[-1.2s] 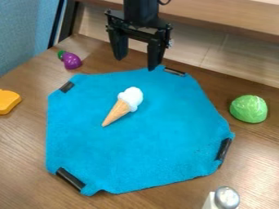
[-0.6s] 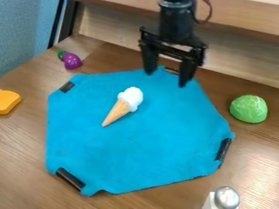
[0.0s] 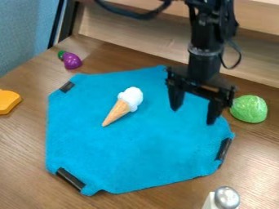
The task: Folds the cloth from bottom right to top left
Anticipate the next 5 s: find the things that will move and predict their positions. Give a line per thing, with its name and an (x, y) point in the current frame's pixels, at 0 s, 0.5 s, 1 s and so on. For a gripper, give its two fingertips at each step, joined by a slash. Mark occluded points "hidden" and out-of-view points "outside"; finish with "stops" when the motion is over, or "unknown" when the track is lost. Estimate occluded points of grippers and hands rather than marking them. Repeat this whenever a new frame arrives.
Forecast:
blue cloth: (135, 129) (135, 129) (136, 129) (137, 130) (130, 129) (120, 126) (113, 121) (110, 114) (105, 118) (103, 120) (102, 122)
black robot gripper: (175, 110)/(210, 124) (196, 134)/(231, 151) (207, 142)/(235, 156) (217, 147)/(229, 153) (198, 129)/(205, 132) (172, 105)/(177, 107) (144, 82)/(149, 83) (115, 64)/(120, 65) (97, 68)/(102, 69) (107, 83)/(112, 84) (100, 95)/(105, 95)

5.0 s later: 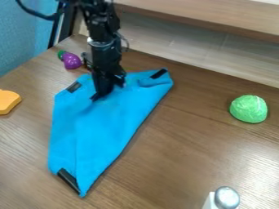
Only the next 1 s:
black robot gripper: (100, 95)/(105, 95) (87, 95)/(96, 96) (77, 79)/(96, 83)

